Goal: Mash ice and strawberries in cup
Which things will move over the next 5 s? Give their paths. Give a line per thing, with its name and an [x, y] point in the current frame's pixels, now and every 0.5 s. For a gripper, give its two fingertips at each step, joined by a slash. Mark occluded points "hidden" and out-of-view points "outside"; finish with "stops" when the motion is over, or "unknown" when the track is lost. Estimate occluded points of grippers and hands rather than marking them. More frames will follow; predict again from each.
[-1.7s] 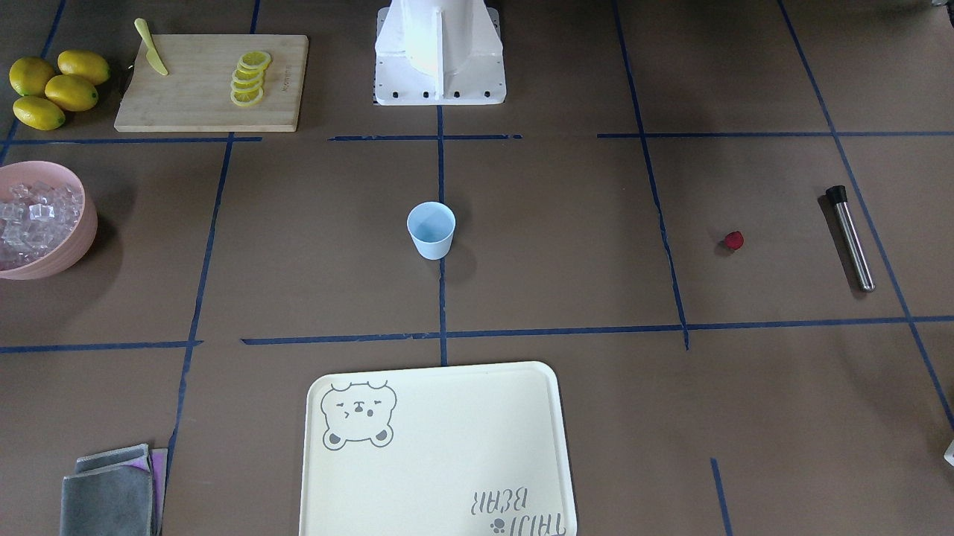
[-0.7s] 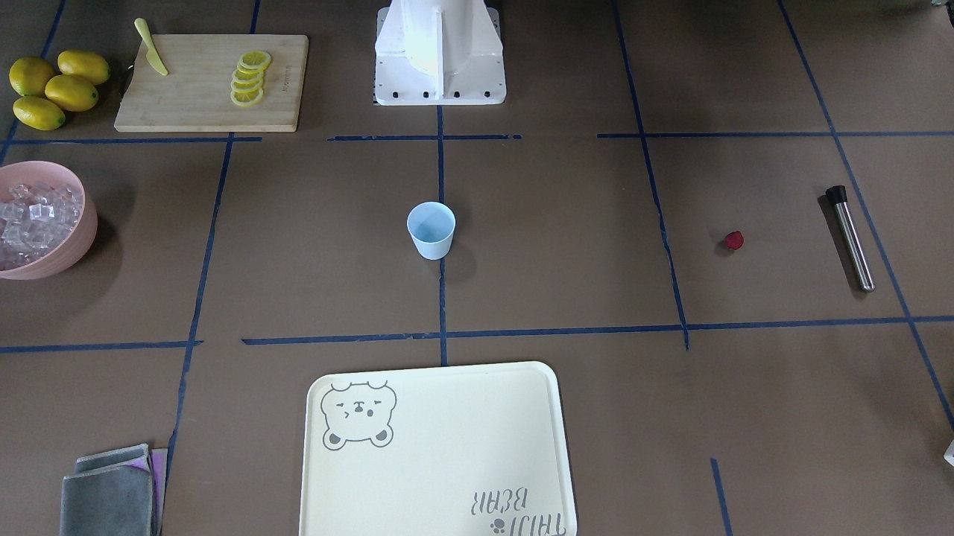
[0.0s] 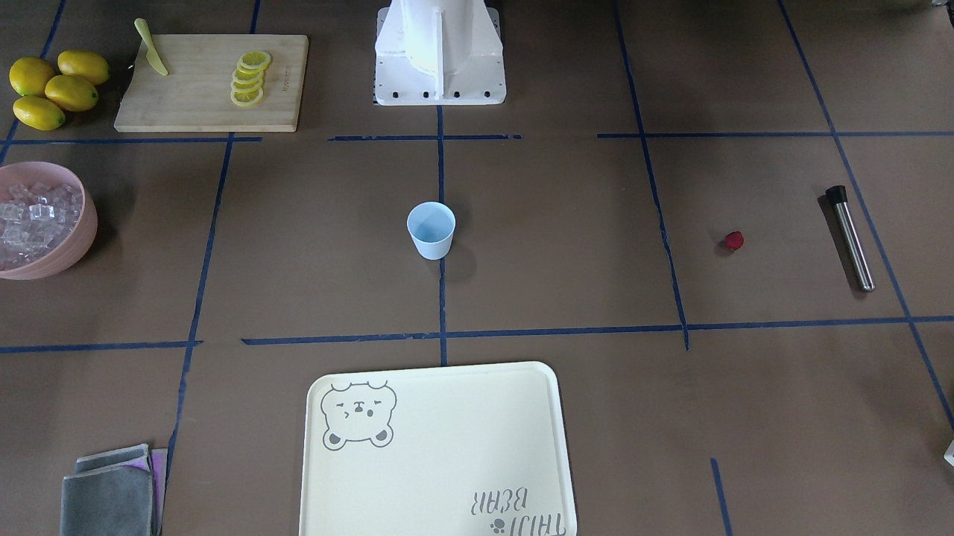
clear ice cube: [18, 234] [18, 234] [18, 234] [18, 234] [18, 234] [53, 231] [205, 219] [344, 207] [396, 212] [417, 224] [434, 234]
robot's right gripper: outside [12, 215]/outside [39, 228]/outside [37, 231]/outside [24, 235]/[6, 237] [37, 237]/[22, 239] [179, 226]/[167, 226] [364, 203]/[353, 201] [419, 199]/[407, 197] [429, 207]/[415, 204] [442, 208]/[399, 201]

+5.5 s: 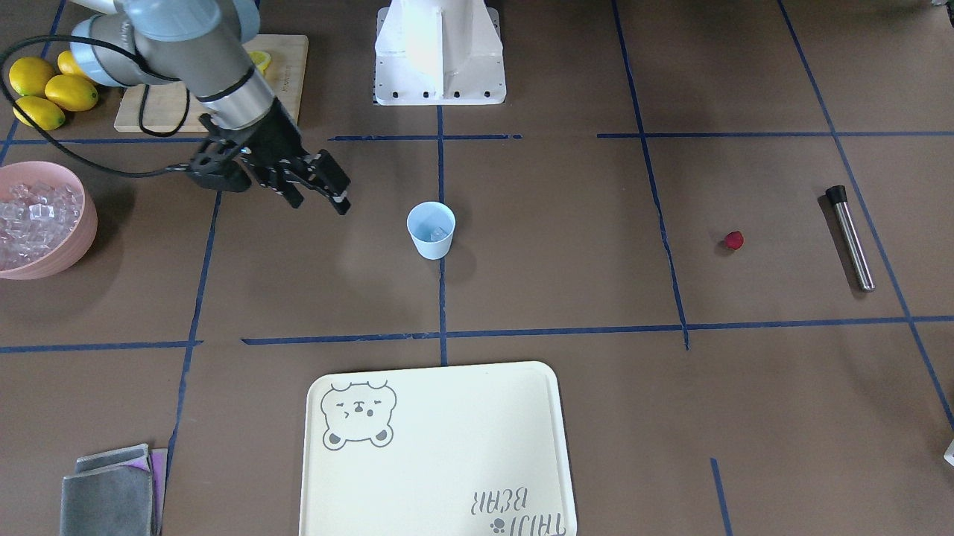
robot's right gripper: [351, 211]/[307, 205] [173, 215]/[129, 205] [46, 204]/[5, 190] [23, 203]/outside [15, 217]/[5, 183] [33, 230]/[20, 196] [38, 232]/[24, 198] [46, 231]/[31, 198] [48, 230]/[35, 201] [48, 226]/[38, 206] [47, 217]/[43, 207]

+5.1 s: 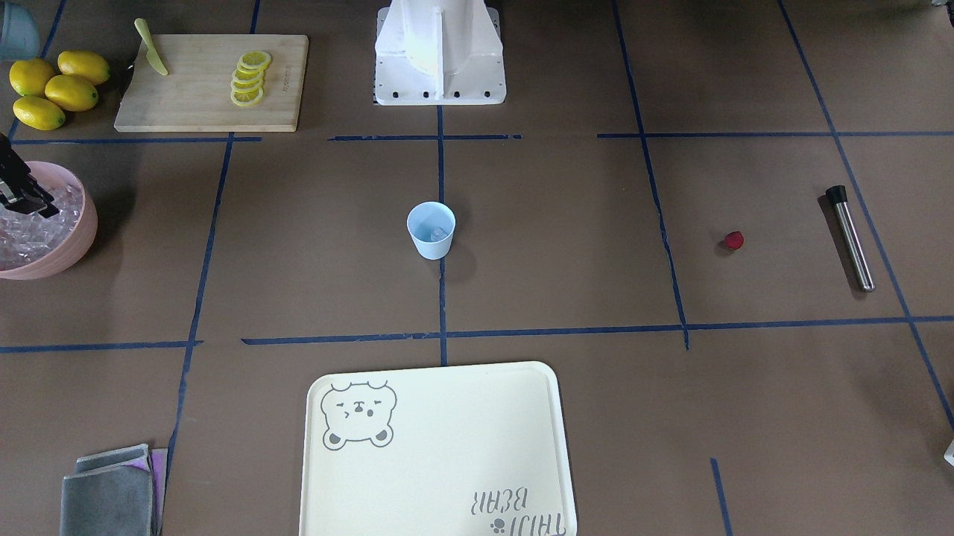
clear ice cube: [40, 211] [94, 203] [217, 201] [386, 202] [410, 213] [419, 224] [428, 234] stops
robot's right gripper: [47, 216]/[43, 206] [77, 206]/[72, 197] [226, 195]/[218, 189] [398, 200]/[388, 195] [450, 208]/[439, 204] [445, 213]/[434, 208] [449, 213]/[417, 198] [306, 216]/[271, 201] [124, 204]/[75, 196] [34, 185]/outside [18, 195]/outside

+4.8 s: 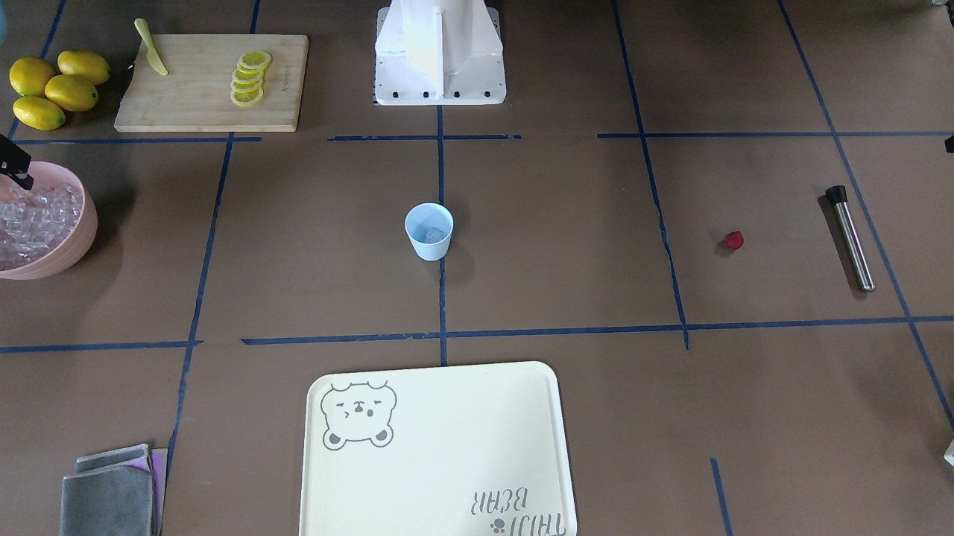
clear ice cube: [16, 211] [16, 211] [20, 212] [32, 215] [44, 217] [168, 206] [273, 203] [353, 205] [422, 208] [425, 218] [427, 227]
robot's left gripper: outside/[950, 149] outside/[947, 146] outside/[946, 145] outside/[946, 145] outside/[946, 145] outside/[946, 145] outside/[945, 146] outside/[945, 146] outside/[944, 143] outside/[943, 144] outside/[925, 154]
robot's right gripper: [23, 188]/outside [17, 201]/outside [30, 209]/outside [20, 215]/outside [39, 218]/[24, 220] [168, 210]/[155, 210] [348, 188]/[336, 188] [424, 202]/[412, 202] [433, 207]/[416, 206] [434, 200]/[389, 198] [299, 204]/[251, 201]

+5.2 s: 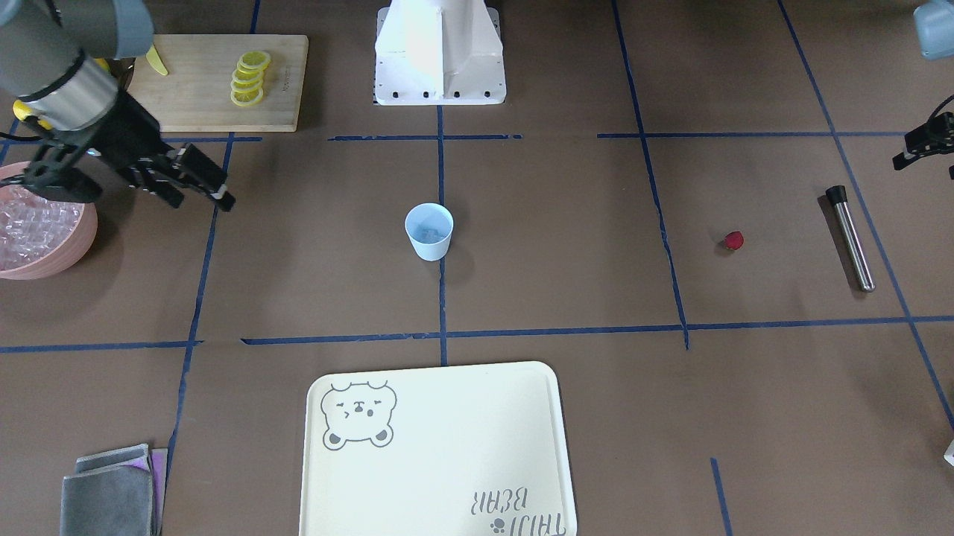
red strawberry: [732, 240] [732, 240] [732, 240] [732, 240] [732, 240] [731, 240] [688, 236] [578, 224] [513, 224] [466, 230] [427, 235]
robot's left gripper: [946, 176]/[894, 166] [834, 202]/[784, 199] [765, 228]/[718, 229] [760, 235]/[712, 236] [757, 238]/[710, 239] [746, 241]/[714, 242] [721, 244]/[705, 243] [592, 235]/[576, 235] [469, 214]/[453, 212] [432, 219]/[415, 217] [441, 219]/[410, 215]
robot's right gripper: [230, 208]/[182, 205] [107, 205]/[57, 208] [97, 208]/[45, 212] stops

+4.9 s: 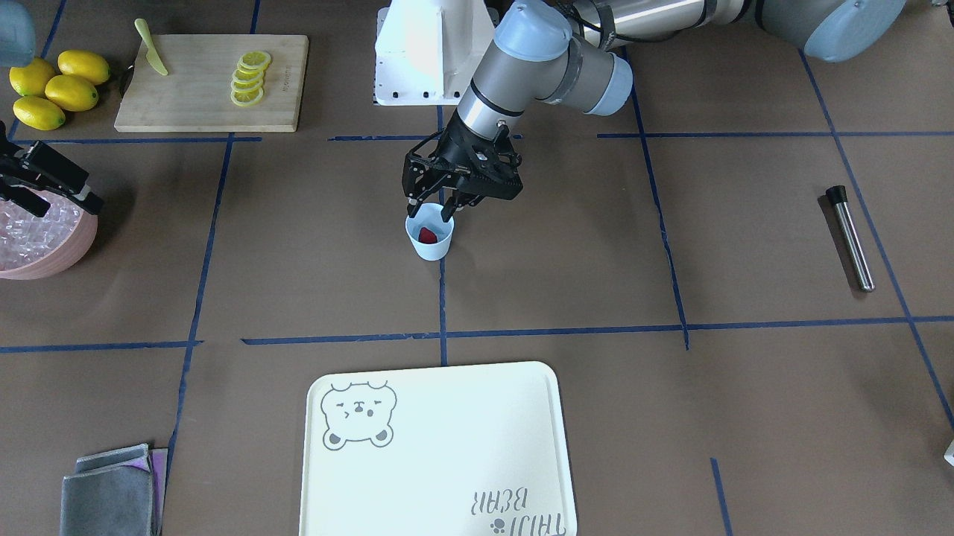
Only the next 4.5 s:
robot's left gripper: [438, 219]/[412, 216] [469, 218]/[425, 211] [613, 223]/[571, 214] [801, 253]/[758, 243] [888, 270]/[845, 267] [892, 264]/[851, 265] [892, 262]/[851, 265] [878, 260]/[838, 263] [875, 259]/[836, 262] [867, 260]/[839, 262]
robot's right gripper: [97, 212]/[45, 215] [94, 214]/[42, 217] [71, 225]/[17, 229] [45, 233]/outside [25, 241]/outside stops

